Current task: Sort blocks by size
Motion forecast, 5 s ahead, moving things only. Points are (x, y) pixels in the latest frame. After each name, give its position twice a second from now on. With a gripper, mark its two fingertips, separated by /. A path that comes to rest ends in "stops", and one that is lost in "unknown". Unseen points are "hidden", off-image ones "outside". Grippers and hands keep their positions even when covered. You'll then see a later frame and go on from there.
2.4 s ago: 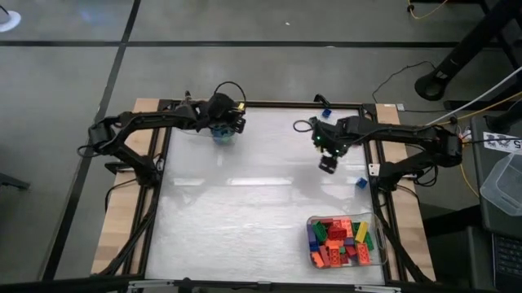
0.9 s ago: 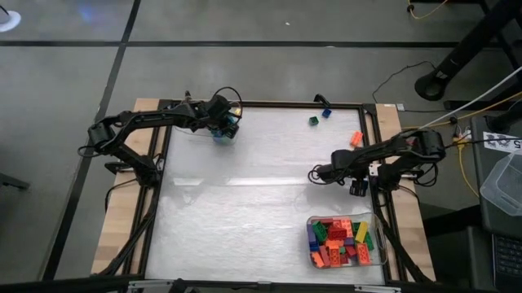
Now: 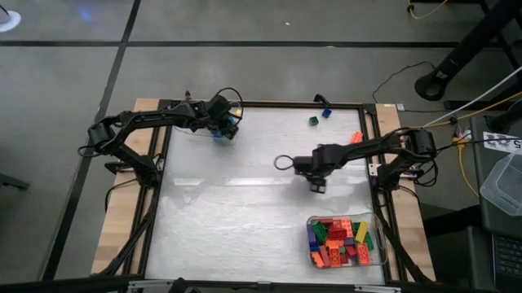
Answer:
robot's left gripper: (224, 120)/(229, 123) (218, 121)/(224, 125) (221, 118)/(229, 123) (223, 120)/(230, 125) (227, 125)/(234, 131) (232, 131)/(239, 138) (246, 132)/(253, 138) (254, 145)/(260, 149) (255, 143)/(261, 148) stops
robot's right gripper: (322, 178)/(325, 165) (293, 172)/(296, 159) (302, 183)/(306, 171) (301, 182)/(306, 170) (300, 181)/(303, 174) (297, 183)/(300, 176) (276, 165)/(278, 157) (263, 153)/(264, 145) (258, 152)/(260, 144) stops

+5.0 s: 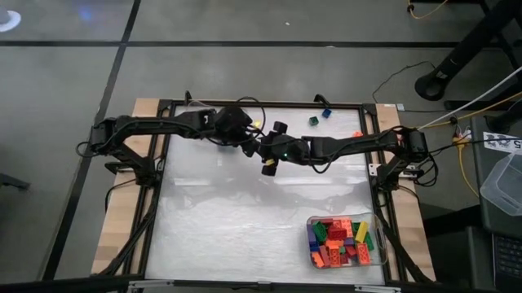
robot's left gripper: (256, 142)/(259, 144) (238, 122)/(241, 124) (225, 119)/(231, 123) stops
robot's right gripper: (256, 149)/(259, 139) (274, 144)/(278, 131) (304, 131)/(309, 122) (313, 120)/(321, 116) (310, 122)/(318, 118) (308, 121)/(317, 118) (302, 126)/(311, 124) (297, 139)/(306, 134) (315, 150)/(323, 143) (344, 146)/(352, 139) (345, 143)/(355, 139)

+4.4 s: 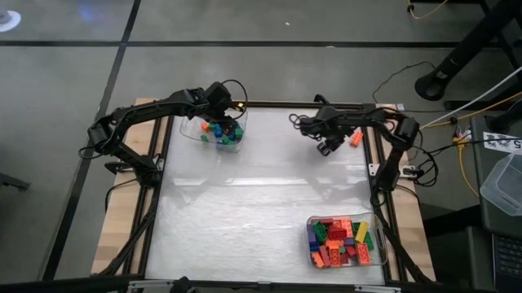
long orange brick: (356, 138) (356, 139) (349, 147) (334, 158) (328, 162) (328, 162) (320, 165) (308, 170) (314, 208) (327, 248) (329, 258)
robot's left gripper: (225, 118)/(231, 123) (225, 118)/(231, 124) (225, 118)/(231, 124) (225, 118)/(231, 124) (225, 118)/(231, 124) (225, 118)/(231, 124) (225, 117)/(230, 123) (218, 134)/(223, 142) (227, 163)/(228, 170) (230, 168)/(229, 177) (230, 170)/(229, 178)
robot's right gripper: (339, 144)/(347, 136) (347, 144)/(357, 140) (338, 150)/(348, 147) (322, 166)/(330, 160) (322, 162)/(330, 155) (322, 165)/(331, 160) (324, 167)/(329, 163) (309, 173)/(313, 168) (312, 212)/(312, 205) (337, 251)/(337, 241) (335, 227)/(338, 216)

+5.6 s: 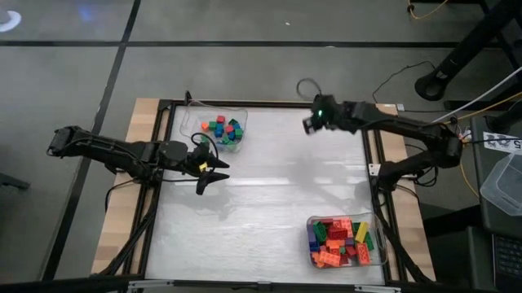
long orange brick: (329, 258) (329, 258) (328, 257) (326, 256) (324, 256) (321, 255) (321, 255) (321, 255) (321, 255) (321, 248) (321, 244)
small green cube: hidden (313, 121) (313, 123) (313, 124) (312, 126) (304, 140) stops
clear tub of large bricks: (346, 241) (346, 241) (346, 240) (345, 239) (345, 238) (345, 238) (345, 238) (345, 238) (345, 238) (346, 232) (346, 229)
robot's right gripper: (314, 124)/(323, 120) (323, 113)/(332, 112) (330, 111)/(339, 112) (321, 118)/(329, 119) (313, 121)/(322, 122) (300, 133)/(309, 132) (322, 112)/(332, 111) (328, 115)/(337, 114) (324, 118)/(334, 117) (331, 112)/(340, 113) (330, 111)/(338, 111)

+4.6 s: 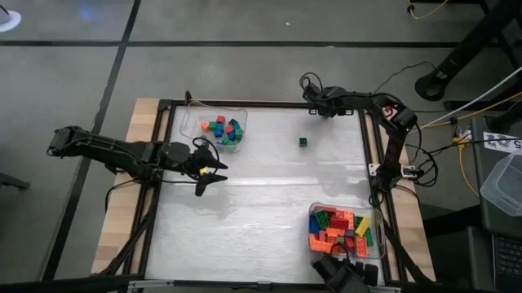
small green cube: (303, 142) (303, 142) (303, 142) (301, 151) (299, 155) stops
small blue cube: hidden (316, 122) (310, 128) hidden hidden hidden hidden hidden hidden hidden (216, 136)
robot's right gripper: (330, 110)/(339, 110) (328, 114)/(337, 113) (315, 125)/(323, 123) (296, 147)/(304, 144) (284, 146)/(292, 141) (287, 141)/(292, 133) (288, 143)/(293, 136) (288, 148)/(292, 141) (279, 151)/(281, 148) (233, 136)/(234, 132) (223, 132)/(230, 121)

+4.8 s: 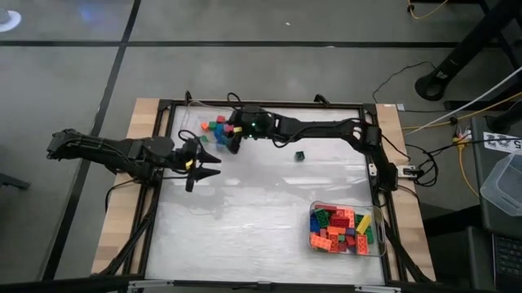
small green cube: (299, 155) (299, 155) (299, 155) hidden hidden hidden hidden hidden (245, 139) (237, 124) (234, 125)
small blue cube: (223, 139) (206, 131) stops
robot's left gripper: (221, 162)/(221, 171) (216, 163)/(215, 173) (204, 161)/(202, 170) (202, 162)/(200, 172) (204, 164)/(203, 174) stops
robot's right gripper: (220, 131)/(225, 123) (250, 141)/(256, 129) (288, 163)/(294, 151) (303, 169)/(307, 156) (300, 162)/(302, 150) (302, 164)/(304, 152) (299, 163)/(300, 157) (279, 173)/(281, 166) (238, 139)/(240, 132) (231, 127)/(234, 120) (235, 132)/(239, 122)

